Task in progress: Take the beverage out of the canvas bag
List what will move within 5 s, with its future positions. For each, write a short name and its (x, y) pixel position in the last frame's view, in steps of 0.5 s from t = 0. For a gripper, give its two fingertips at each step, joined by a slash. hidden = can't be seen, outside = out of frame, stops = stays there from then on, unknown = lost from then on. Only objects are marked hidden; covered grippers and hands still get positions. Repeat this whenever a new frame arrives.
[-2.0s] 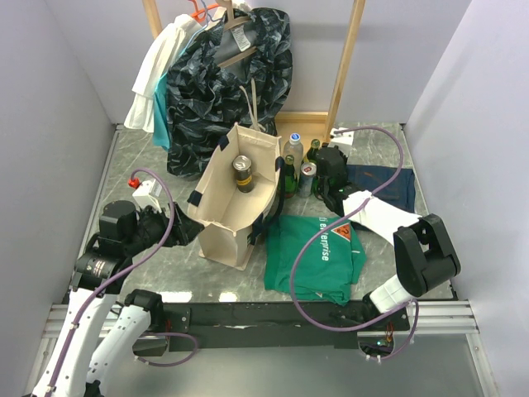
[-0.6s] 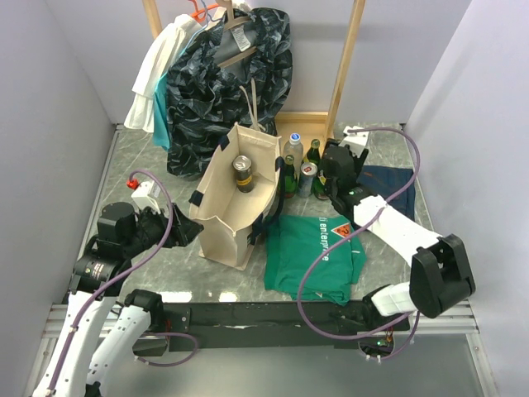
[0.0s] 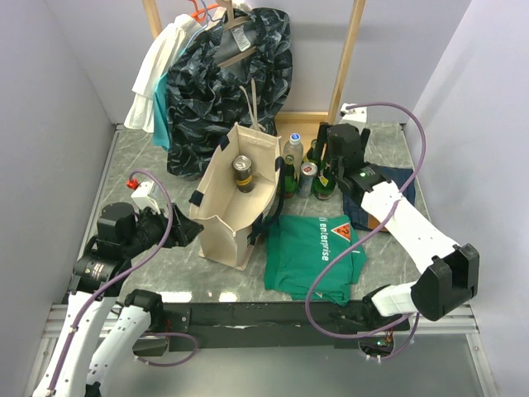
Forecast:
robot's right gripper: (322, 143)/(349, 147) (303, 136)/(332, 135) (257, 146)/(285, 137) (243, 151)/(270, 140) (233, 160)/(258, 148) (229, 163)/(254, 151) (228, 165)/(252, 155) (228, 162)/(252, 152) (227, 165)/(250, 155) stops

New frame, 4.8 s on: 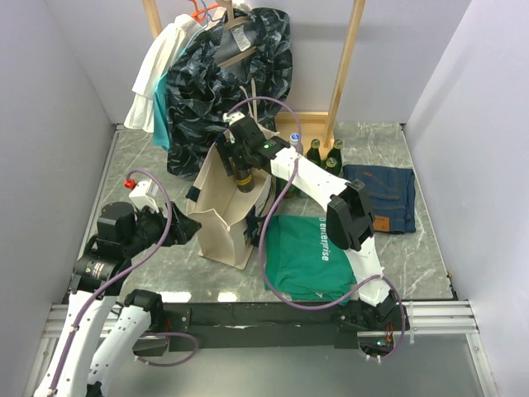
black and yellow can: (243, 174) (243, 174) (243, 174) (243, 175) (244, 178) (244, 179) (245, 175) (246, 168) (247, 160) (248, 155) (249, 155)
robot's left gripper: (181, 223)/(200, 223) (180, 223)/(199, 222) (180, 223)/(199, 222) (180, 222)/(199, 222) (179, 222)/(199, 221) (179, 222)/(198, 221) (179, 222)/(198, 221) (179, 222)/(198, 221) (179, 222)/(198, 221) (175, 222)/(199, 221) (167, 220)/(192, 218)
robot's right gripper: (228, 169)/(250, 159) (232, 174)/(252, 165) (235, 171)/(250, 165) (235, 172)/(251, 165) (236, 175)/(252, 167) (236, 180)/(251, 171) (237, 173)/(253, 165) (239, 163)/(256, 155) (240, 159)/(258, 151) (242, 153)/(260, 145) (241, 152)/(259, 143)

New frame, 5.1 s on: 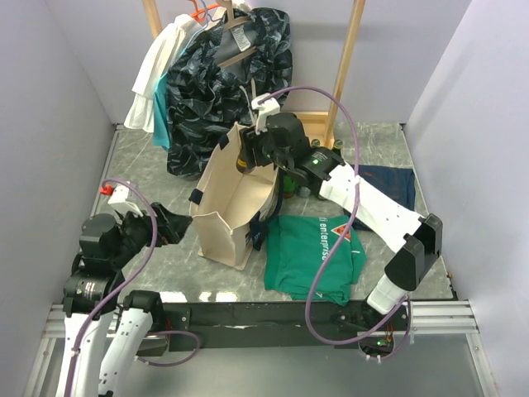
black and yellow can: (249, 156) (255, 166) (258, 168) (265, 168) (281, 159) (297, 151) (303, 156) (309, 161) (313, 167) (311, 175) (308, 184)
robot's left gripper: (165, 217)/(190, 215) (147, 208)/(173, 206) (151, 196)/(177, 189) (162, 197)/(187, 191) (163, 197)/(187, 192) (161, 197)/(185, 193) stops
robot's right gripper: (241, 152)/(259, 143) (252, 163)/(271, 154) (253, 165)/(271, 155) (257, 168)/(275, 157) (262, 163)/(280, 150) (293, 152)/(314, 141) (304, 153)/(326, 144) (304, 157)/(327, 150) (308, 162)/(330, 157) (305, 170)/(325, 165) (302, 178)/(321, 173)

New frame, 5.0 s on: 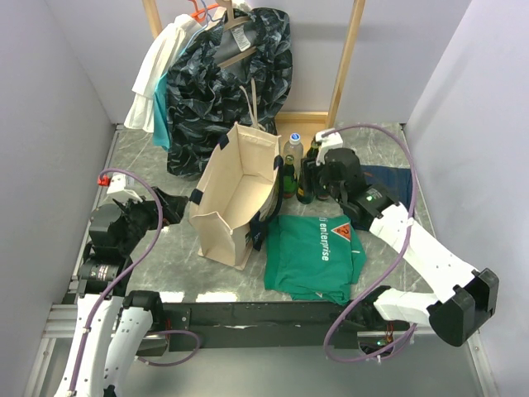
black and yellow can: (308, 184) (308, 184) (308, 182) (307, 183) (304, 188) (302, 191) stops
robot's right gripper: (302, 179)/(321, 175) (304, 180)/(323, 176) (306, 179)/(325, 177) (303, 179)/(322, 177) (300, 184)/(318, 182) (297, 186)/(315, 185) (294, 188)/(312, 186) (292, 187)/(310, 185) stops

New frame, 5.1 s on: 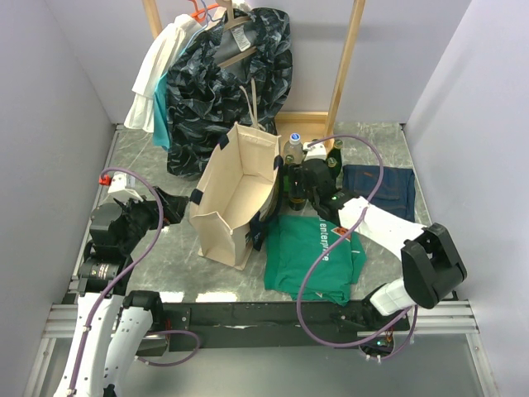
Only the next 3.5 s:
robot's left gripper: (162, 201)/(186, 196) (162, 201)/(186, 196) (162, 201)/(186, 196) (163, 201)/(186, 196) (162, 203)/(186, 196) (165, 203)/(188, 196) (164, 173)/(187, 165) (160, 169)/(186, 163)
robot's right gripper: (291, 183)/(311, 182) (292, 180)/(313, 179) (294, 178)/(315, 176) (305, 165)/(335, 167) (332, 172)/(363, 179) (369, 182)/(395, 199) (373, 186)/(398, 202) (367, 184)/(393, 197)

